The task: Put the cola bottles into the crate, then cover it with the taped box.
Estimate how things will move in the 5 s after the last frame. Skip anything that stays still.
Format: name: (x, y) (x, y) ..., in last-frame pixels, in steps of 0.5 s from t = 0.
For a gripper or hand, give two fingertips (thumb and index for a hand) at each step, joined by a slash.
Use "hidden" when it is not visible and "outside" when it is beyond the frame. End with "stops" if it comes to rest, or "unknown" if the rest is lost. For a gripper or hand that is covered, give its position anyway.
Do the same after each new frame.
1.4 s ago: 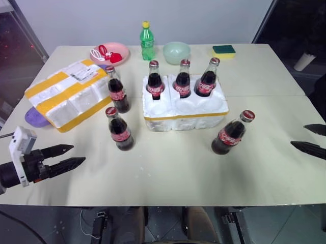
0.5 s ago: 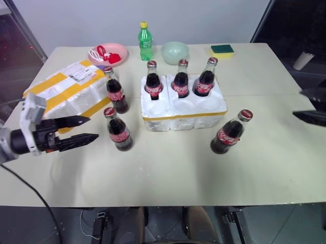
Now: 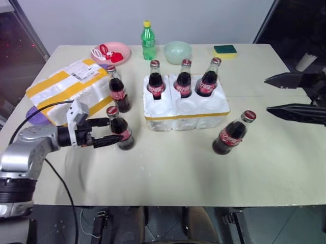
glass cola bottle: (120, 130) (147, 111) (173, 92) (190, 83) (189, 91) (187, 100) stops
glass cola bottle: (118, 91) (118, 91) (118, 91) (118, 91) (118, 91) (118, 91) (120, 90) (123, 89) (128, 56) (152, 65) (154, 81)
left gripper: (115, 120)/(124, 137) (145, 105)/(154, 120) (176, 90)/(184, 103) (196, 82)/(204, 93) (169, 73)/(180, 88) (142, 65)/(155, 84) (119, 80)/(133, 93) (120, 83)/(133, 91) (131, 54)/(142, 61) (157, 64)/(165, 73) (159, 78)/(167, 91)
right gripper: (264, 81)/(266, 109) (261, 83)/(260, 108) (258, 84)/(254, 107) (258, 85)/(250, 105) (251, 87)/(242, 107) (243, 90)/(235, 109) (248, 86)/(239, 106) (250, 80)/(240, 102) (252, 82)/(242, 102) (261, 85)/(248, 103) (262, 88)/(249, 105)
human hand: outside outside outside (315, 84)/(309, 82) outside outside outside (319, 85)/(314, 83) (320, 86)/(316, 84) (316, 85)/(311, 83) (317, 86)/(312, 84)

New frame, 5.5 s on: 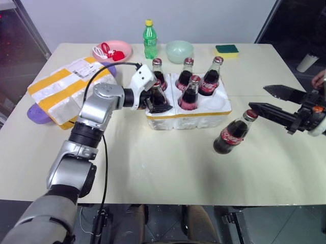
glass cola bottle: (232, 134) (232, 134) (234, 132) (236, 131) (233, 114) (216, 99) stops
white foam box with yellow tape: (71, 95) (71, 95) (71, 95) (71, 95) (71, 95) (71, 95) (71, 95) (71, 95) (71, 94) (71, 85) (137, 39)
left gripper: (162, 95)/(173, 107) (144, 102)/(140, 128) (156, 104)/(156, 130) (167, 106)/(171, 131) (165, 103)/(169, 127) (162, 99)/(167, 122) (118, 90)/(131, 113) (41, 110)/(65, 130) (36, 106)/(48, 117) (35, 101)/(45, 110) (80, 50)/(90, 59)
right gripper: (263, 87)/(248, 104) (290, 135)/(268, 148) (261, 130)/(243, 139) (233, 125)/(219, 132) (229, 110)/(216, 117) (213, 95)/(201, 103) (250, 64)/(233, 77) (268, 87)/(255, 106) (276, 87)/(263, 106) (283, 86)/(269, 105) (286, 91)/(270, 108)

